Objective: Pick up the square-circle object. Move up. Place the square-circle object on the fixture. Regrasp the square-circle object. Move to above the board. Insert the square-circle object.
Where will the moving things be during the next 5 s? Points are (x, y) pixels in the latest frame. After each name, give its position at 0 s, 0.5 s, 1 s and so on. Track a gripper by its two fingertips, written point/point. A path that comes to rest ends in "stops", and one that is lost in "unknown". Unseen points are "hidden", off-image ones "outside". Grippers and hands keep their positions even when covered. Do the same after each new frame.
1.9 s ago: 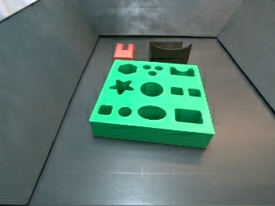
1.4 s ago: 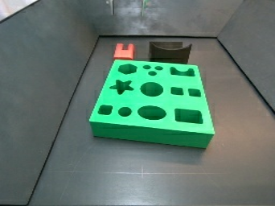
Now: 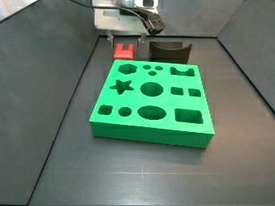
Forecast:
red two-pronged square-circle piece: (124, 52) (123, 53) (123, 53) (124, 52) (126, 54) (126, 50) (127, 38) (126, 26) (126, 12) (127, 2) (137, 0)
gripper: (138, 51)/(115, 49) (133, 50)/(110, 50) (137, 53)/(116, 53) (131, 52)/(121, 52) (133, 54)/(123, 54) (134, 49)/(123, 49) (135, 38)/(124, 38) (135, 25)/(124, 26) (135, 12)/(123, 13) outside/(123, 1) outside

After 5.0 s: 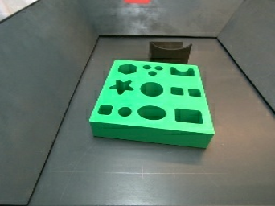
red two-pronged square-circle piece: (137, 0) (153, 0) (163, 0) (169, 0) (171, 1) (172, 12) (171, 34) (171, 45) stops
gripper: outside outside outside (176, 2)/(163, 3) (179, 3)/(166, 3) (175, 25)/(164, 25) (174, 44)/(163, 44) (174, 53)/(164, 53) (183, 45)/(159, 45) (187, 26)/(161, 27) (193, 11)/(164, 10)

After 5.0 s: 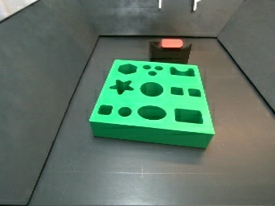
red two-pronged square-circle piece: (171, 47) (171, 47) (171, 47) (171, 47) (171, 47) (171, 47) (171, 47) (171, 47) (171, 47) (171, 47) (168, 29)
gripper: (193, 11)/(164, 10) (197, 2)/outside (196, 2)/outside outside outside outside (188, 7)/(159, 6) (183, 28)/(157, 29) (181, 44)/(156, 44) (175, 47)/(164, 47) (175, 33)/(163, 32)

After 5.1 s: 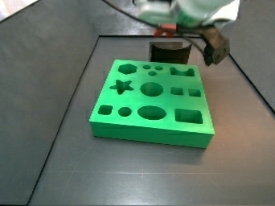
red two-pronged square-circle piece: (168, 24) (168, 3) hidden hidden hidden hidden hidden (132, 3) (130, 21) (126, 51) (122, 80)
gripper: (175, 28)/(163, 28) (177, 7)/(162, 5) outside outside outside outside outside outside (152, 25)/(127, 22) (139, 67)/(117, 65) (135, 81)/(114, 79)

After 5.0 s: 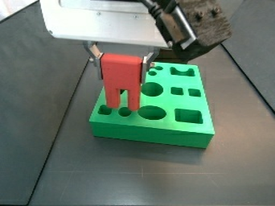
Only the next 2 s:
red two-pronged square-circle piece: (122, 80) (115, 85) (109, 87) (112, 90) (110, 99)
gripper: (135, 81)/(114, 79) (126, 85)/(106, 84) (120, 86)/(100, 85) (126, 89)/(105, 88) (121, 101)/(102, 99)

